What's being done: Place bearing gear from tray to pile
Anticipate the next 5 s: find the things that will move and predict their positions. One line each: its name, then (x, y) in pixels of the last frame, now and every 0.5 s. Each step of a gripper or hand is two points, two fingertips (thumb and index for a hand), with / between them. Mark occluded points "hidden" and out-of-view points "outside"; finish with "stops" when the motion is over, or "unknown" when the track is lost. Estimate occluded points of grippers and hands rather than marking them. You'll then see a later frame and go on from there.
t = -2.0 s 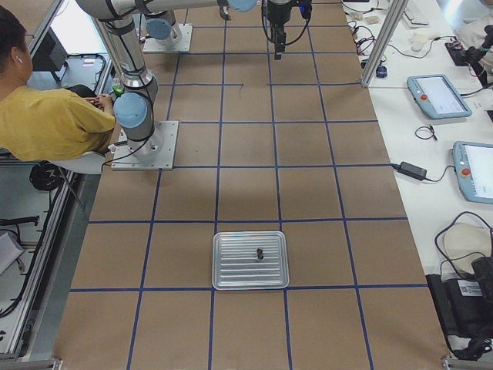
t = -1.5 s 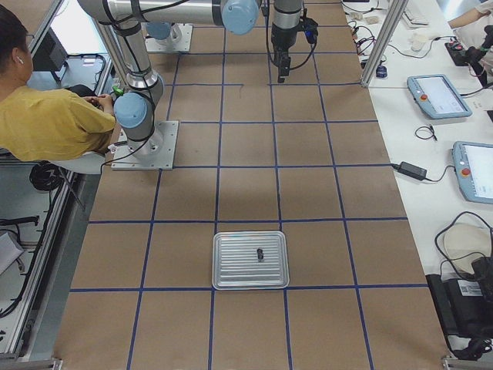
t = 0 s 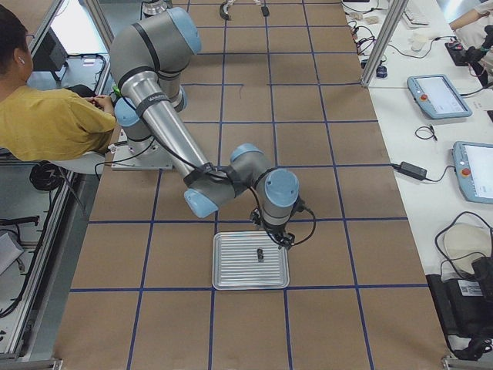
small black bearing gear: (260, 251) (260, 251) (260, 251) (260, 251) (260, 251) (260, 251) (263, 231) (268, 200) (277, 138) (270, 114) (263, 91)
robot's right gripper: (254, 236)/(275, 251) (248, 243)/(271, 250) (247, 244)/(270, 249) (249, 246)/(269, 249) (250, 249)/(269, 252) (254, 250)/(265, 252) (259, 244)/(266, 246) (266, 190)/(271, 193) (276, 124)/(279, 128) (273, 81)/(274, 84) (259, 70)/(260, 73)

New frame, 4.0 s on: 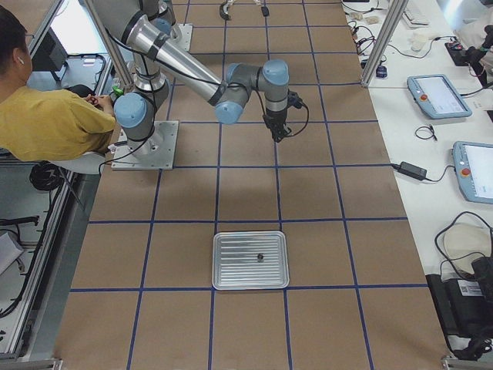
small black bearing gear: (277, 140) (270, 116) (263, 92) (258, 75) (258, 75) (258, 75) (258, 75) (258, 75) (258, 75) (259, 74) (261, 69)
hand (person in yellow shirt) on the left: (99, 99)/(108, 96) (99, 99)/(108, 96) (100, 99)/(108, 96) (100, 99)/(108, 95) (99, 99)/(108, 95) (99, 99)/(107, 95) (92, 97)/(97, 93) (79, 91)/(77, 89) (70, 86)/(69, 85) (64, 82)/(68, 81) (56, 74)/(64, 75)
robot's left gripper: outside outside outside outside outside/(262, 6) (266, 33)/(266, 43) (264, 56)/(262, 67) (261, 68)/(259, 78) (260, 72)/(258, 80) (258, 73)/(257, 79) (260, 72)/(259, 75)
robot's right gripper: (276, 128)/(279, 131) (274, 83)/(275, 87) (260, 69)/(260, 73) (270, 68)/(271, 78) (294, 104)/(298, 120) (284, 174)/(284, 195) (269, 232)/(269, 256) (260, 245)/(260, 264) (259, 249)/(260, 262) (260, 250)/(261, 263) (260, 254)/(261, 261)

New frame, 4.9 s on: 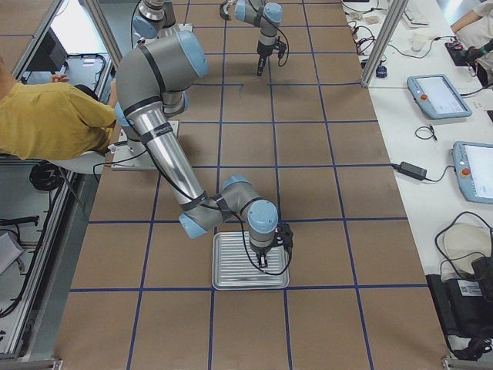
small black bearing gear: (259, 74) (270, 45) (280, 18) hidden hidden hidden hidden hidden hidden hidden hidden
small black bearing gear: hidden hidden (280, 207) (279, 126) (269, 87) (261, 79) stops
hand (person in yellow shirt) on the left: (59, 78)/(68, 78) (42, 57)/(43, 61) (26, 38)/(20, 45) (16, 35)/(9, 42) (22, 31)/(15, 38) (33, 38)/(27, 43) (39, 44)/(33, 49) (41, 45)/(35, 51) (43, 47)/(37, 54) (45, 51)/(39, 57) (45, 52)/(38, 58)
robot's left gripper: (259, 74)/(258, 76) (272, 51)/(272, 54) (278, 17)/(278, 20) (260, 1)/(260, 3) (250, 6)/(251, 8) (248, 9)/(248, 11) (245, 8)/(246, 10) (245, 3)/(246, 10) outside/(268, 9) (278, 31)/(280, 41) (269, 56)/(270, 67)
robot's right gripper: (260, 253)/(261, 261) (262, 251)/(263, 258) (278, 200)/(280, 206) (282, 117)/(284, 121) (267, 81)/(269, 84) (258, 76)/(260, 79) (264, 72)/(267, 78) (284, 65)/(292, 77) (280, 50)/(288, 64) (278, 41)/(282, 56) (271, 44)/(274, 59)

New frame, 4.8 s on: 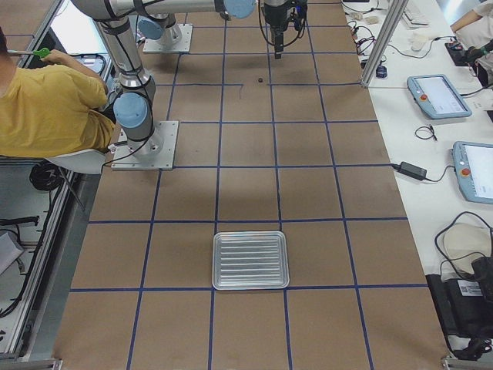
hand (person in yellow shirt) on the left: (46, 52)/(40, 59) (43, 52)/(36, 58) (39, 51)/(33, 57) (34, 46)/(28, 52) (27, 29)/(21, 36) outside outside outside outside outside outside
robot's left gripper: (274, 47)/(275, 57) (265, 64)/(266, 75) (261, 72)/(261, 83) (259, 77)/(259, 85) (259, 80)/(259, 84) (263, 76)/(263, 79) (276, 47)/(277, 50) (273, 17)/(273, 20) (257, 3)/(258, 6) (248, 9)/(248, 11) (245, 9)/(245, 11)

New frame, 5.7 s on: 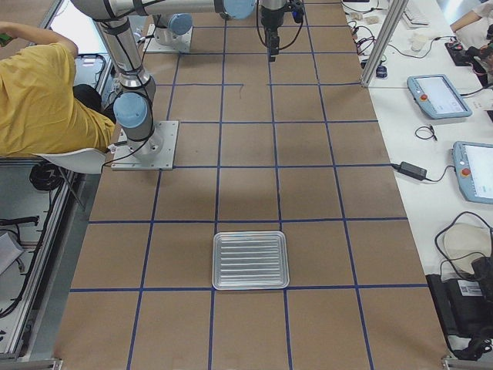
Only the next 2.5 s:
robot's left gripper: (244, 8)/(245, 13) (250, 1)/(251, 9) outside/(268, 1) outside outside outside

